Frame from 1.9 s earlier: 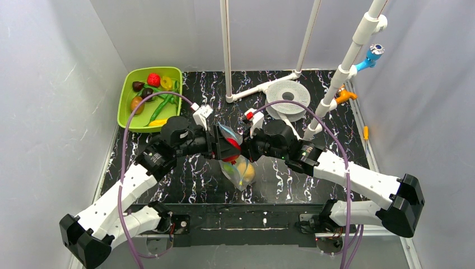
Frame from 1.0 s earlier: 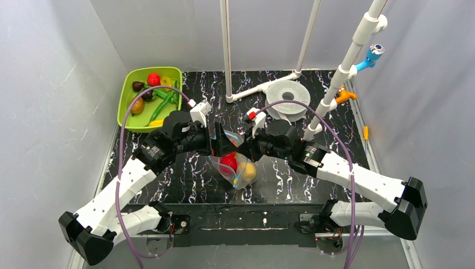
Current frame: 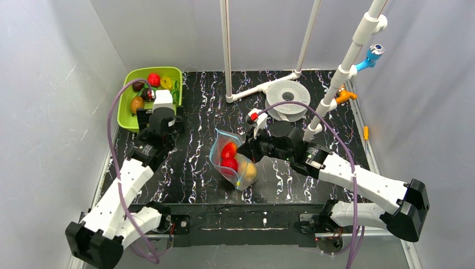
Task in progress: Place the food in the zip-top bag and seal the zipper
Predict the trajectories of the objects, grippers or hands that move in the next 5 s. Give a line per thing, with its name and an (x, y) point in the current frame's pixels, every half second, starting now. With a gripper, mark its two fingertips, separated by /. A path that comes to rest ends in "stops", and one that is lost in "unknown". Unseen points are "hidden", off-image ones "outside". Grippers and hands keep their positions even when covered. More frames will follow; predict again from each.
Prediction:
crimson round fruit: (229, 166) (235, 174) (237, 175) (237, 175) (237, 175) (237, 175) (236, 175) (235, 174) (236, 172) stops
brown-orange round potato: (137, 106) hidden hidden hidden hidden hidden hidden (208, 118) (229, 137) (233, 150) (230, 153)
robot's left gripper: (149, 119)/(174, 118) (140, 112)/(161, 109) (134, 108)/(153, 107) (129, 104)/(147, 105) (135, 103)/(145, 104) (140, 108)/(151, 107) (157, 102)/(166, 98) (204, 120)/(211, 123) (232, 145)/(236, 152) (228, 154)/(235, 159) (224, 151)/(235, 158)

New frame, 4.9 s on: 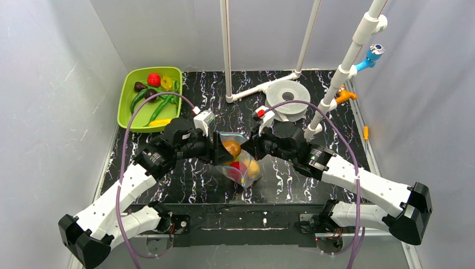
dark purple round fruit: (151, 95) (151, 95) (151, 95) (151, 95) (151, 95) (151, 95) (151, 95) (152, 94) (156, 92) (181, 96) (231, 138)
robot's left gripper: (225, 152)/(233, 157) (223, 142)/(235, 150) (188, 125)/(210, 133) (155, 117)/(178, 112) (145, 117)/(157, 102) (146, 102)/(154, 86) (150, 103)/(153, 88) (151, 97)/(153, 87) (149, 86)/(153, 77) (187, 100)/(194, 97) (230, 137)/(236, 142)

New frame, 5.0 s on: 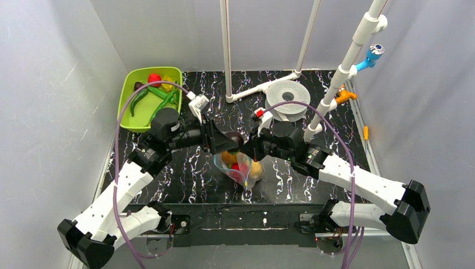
dark purple round fruit: (234, 141) (232, 154) (230, 157) (231, 157) (231, 156) (231, 155) (232, 154) (233, 153) stops
robot's left gripper: (231, 138)/(237, 144) (231, 153)/(238, 160) (226, 147)/(238, 155) (219, 137)/(234, 148) (182, 117)/(206, 122) (162, 106)/(184, 100) (153, 99)/(163, 86) (156, 86)/(165, 76) (165, 83)/(172, 76) stops
robot's right gripper: (240, 148)/(240, 148) (240, 147)/(240, 147) (239, 147)/(239, 147) (239, 147)/(239, 147) (240, 147)/(240, 147) (241, 146)/(241, 146) (243, 144)/(243, 144) (246, 142)/(246, 142) (248, 142)/(248, 142) stops

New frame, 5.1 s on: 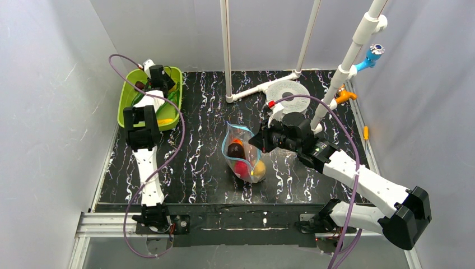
yellow starfruit: (170, 85) (160, 82) (174, 86) (210, 115) (234, 145) (234, 153) (240, 157) (248, 156) stops
robot's left gripper: (166, 82)/(170, 80) (155, 77)/(160, 74) (161, 77)/(165, 74) (215, 116)/(218, 116) (230, 143)/(233, 144) (230, 149)/(234, 149) (229, 145)/(236, 144) (226, 139)/(235, 140) (182, 116)/(203, 120) (159, 118)/(181, 113) (147, 107)/(160, 94)

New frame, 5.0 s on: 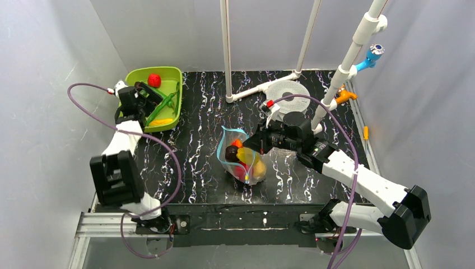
bumpy bright red fruit: (154, 80) (154, 80) (157, 80) (156, 80) (157, 80) (158, 80) (158, 78) (157, 76) (156, 71) (179, 92) (215, 130)
robot's left gripper: (147, 107)/(160, 94) (145, 88)/(152, 76) (147, 84)/(150, 75) (148, 82)/(153, 72) (151, 81)/(157, 70) (154, 80)/(163, 70) (158, 79)/(165, 74) (157, 75)/(164, 71) (148, 70)/(156, 65) (172, 88)/(179, 86) (209, 128)/(213, 132)

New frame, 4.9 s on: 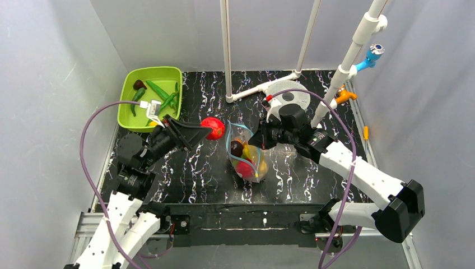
clear zip-top bag with blue zipper: (246, 152) (247, 153) (247, 154) (246, 156) (243, 158) (234, 161) (211, 163) (206, 163) (206, 163) (208, 165) (215, 166)
crimson round fruit: (246, 168) (246, 169) (246, 169) (247, 170) (245, 171) (239, 174) (223, 174) (220, 175) (219, 175) (220, 176) (226, 175)
dark purple round fruit: (237, 149) hidden hidden (237, 152) (233, 155) (224, 158) (200, 159) (194, 160) (193, 161) (193, 162) hidden
yellow starfruit: (252, 153) (253, 153) (253, 153) (253, 154) (252, 156) (244, 158) (218, 158) (214, 159) (213, 160) (214, 161) (221, 163)
bumpy bright red fruit: (212, 129) (231, 143) (237, 156) (237, 164) (236, 168) (230, 169) (211, 166) (204, 168) (201, 170) (201, 172) (208, 175)
orange-red pepper: (240, 144) hidden hidden (242, 148) (237, 150) (228, 153) (198, 171) (192, 175) (191, 176) (194, 177) (200, 179)
pale yellow round fruit: (260, 167) (261, 167) (262, 168) (262, 168) (261, 168) (253, 169) hidden (228, 174) (228, 174) (229, 174) (235, 174)
robot's left gripper: (207, 125)/(211, 129) (234, 144)/(239, 147) (233, 143)/(242, 146) (221, 138)/(233, 145) (223, 152)/(232, 154) (219, 158)/(219, 158) (199, 154)/(199, 154) (196, 154)/(196, 154) (194, 157)/(194, 157) (186, 156)/(195, 155) (224, 143)/(231, 158)
robot's right gripper: (249, 141)/(249, 141) (249, 140)/(249, 140) (250, 140)/(250, 140) (251, 141)/(251, 141) (246, 143)/(246, 143) (232, 147)/(233, 147) (219, 170)/(229, 154) (228, 179)/(238, 159) (229, 170)/(233, 163) (233, 161)/(233, 161) (236, 163)/(236, 163)

